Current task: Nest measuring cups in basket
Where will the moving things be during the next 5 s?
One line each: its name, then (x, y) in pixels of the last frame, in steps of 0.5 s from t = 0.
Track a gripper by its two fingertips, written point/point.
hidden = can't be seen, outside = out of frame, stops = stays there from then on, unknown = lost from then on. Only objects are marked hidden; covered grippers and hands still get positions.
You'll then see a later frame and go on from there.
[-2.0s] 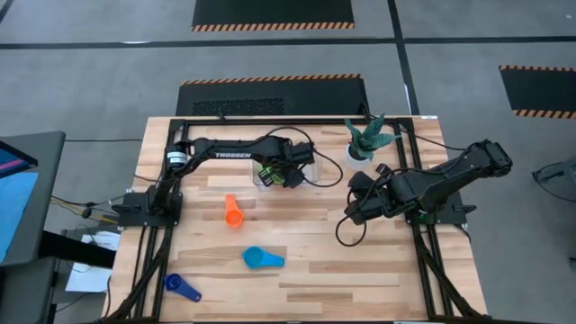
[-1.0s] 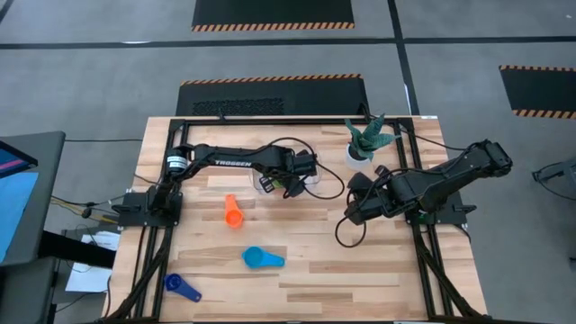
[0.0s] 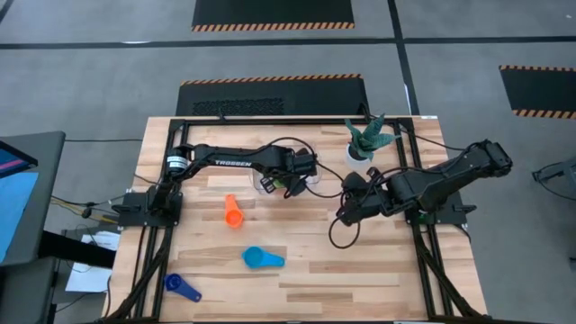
robot's left gripper: (292, 171)/(290, 173) (289, 160)/(282, 167) (262, 152)/(259, 162) (265, 175)/(263, 185) (267, 176)/(267, 180) (262, 184)/(262, 184) (265, 174)/(265, 174) (263, 170)/(263, 170) (231, 211)/(231, 211) (248, 230)/(248, 230) (256, 242)/(256, 246)

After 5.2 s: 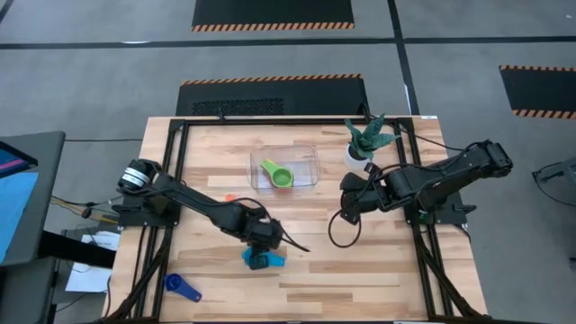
robot's left gripper: (268, 242)/(268, 246) (274, 275)/(274, 275) (281, 251)/(281, 251) (279, 234)/(279, 234) (258, 261)/(259, 263) (231, 256)/(231, 260) (232, 238)/(232, 243) (258, 252)/(257, 256) (263, 261)/(261, 269) stops
robot's right gripper: (346, 192)/(347, 191) (347, 192)/(348, 191) (349, 192)/(349, 191) (349, 192)/(349, 191) (349, 192)/(350, 190) (362, 188)/(363, 187) (368, 177)/(369, 177) (366, 177)/(367, 176) (368, 177)/(369, 175) (372, 176)/(373, 174) (373, 175)/(374, 174)

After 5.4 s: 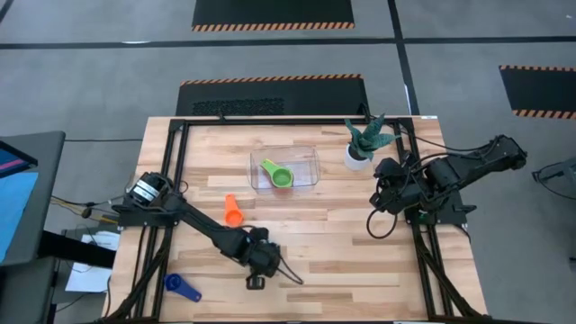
light blue measuring cup: hidden (272, 193) hidden hidden hidden hidden hidden (277, 175) stops
robot's left gripper: (268, 262)/(268, 263) (284, 194)/(284, 194) (273, 176)/(273, 176) (284, 185)/(284, 185) (280, 185)/(279, 186) (281, 184)/(279, 187) (273, 175)/(271, 182) (236, 213)/(236, 220) (227, 220)/(227, 227) (230, 220)/(229, 227) (236, 224)/(236, 226)

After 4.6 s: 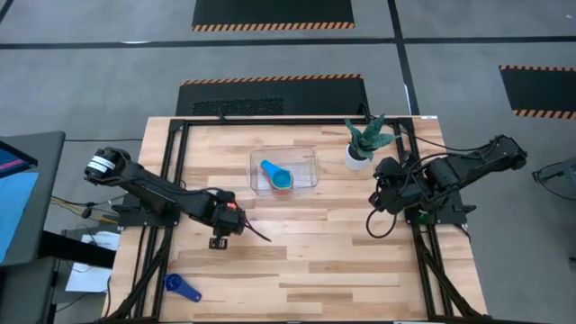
orange measuring cup: (233, 212) (247, 211) (264, 188) (271, 158) hidden hidden (275, 170) stops
robot's left gripper: (231, 221)/(230, 227) (243, 222)/(243, 223) (280, 182)/(280, 182) (278, 171)/(278, 172) (283, 174)/(283, 175) (283, 173)/(284, 178) (267, 163)/(267, 166) (256, 174)/(256, 174) (257, 178)/(257, 178) (221, 221)/(221, 221) (180, 269)/(180, 269)

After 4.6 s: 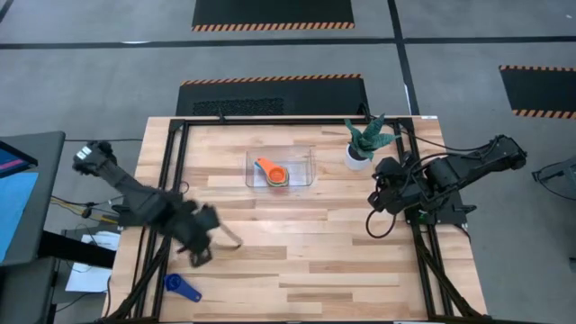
dark blue measuring cup: (182, 287) hidden hidden hidden hidden hidden (287, 217) (288, 186) (276, 197) (263, 217) (256, 236)
robot's left gripper: (212, 238)/(212, 238) (180, 271)/(180, 272) (182, 270)/(180, 277) (175, 273)/(172, 283) (184, 271)/(181, 279) (212, 256)/(212, 256) (282, 231)/(282, 231) (287, 197)/(287, 197) (281, 221)/(281, 221) (252, 236)/(253, 236) (245, 248)/(246, 248)

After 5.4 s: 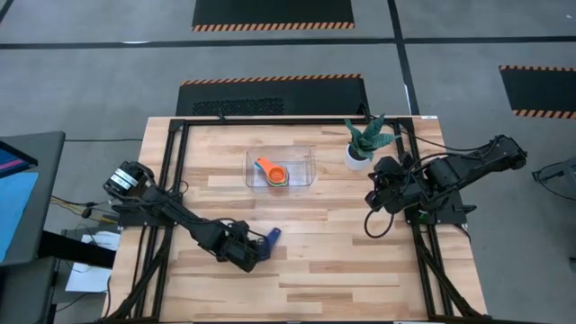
robot's left gripper: (257, 252)/(258, 252) (255, 252)/(257, 252) (255, 246)/(260, 246) (257, 246)/(268, 250) (287, 242)/(292, 247) (295, 241)/(295, 241) (285, 242)/(285, 242) (274, 234)/(274, 234) (262, 218)/(262, 218) (229, 232)/(229, 232) (233, 245)/(233, 245)
robot's right gripper: (368, 175)/(369, 174) (368, 177)/(369, 175) (368, 177)/(369, 176) (367, 177)/(368, 176) (366, 178)/(367, 177) (366, 181)/(367, 179) (366, 181)/(367, 179) (365, 181)/(366, 180) (365, 181)/(366, 180) (363, 182)/(364, 180) (357, 187)/(358, 186)

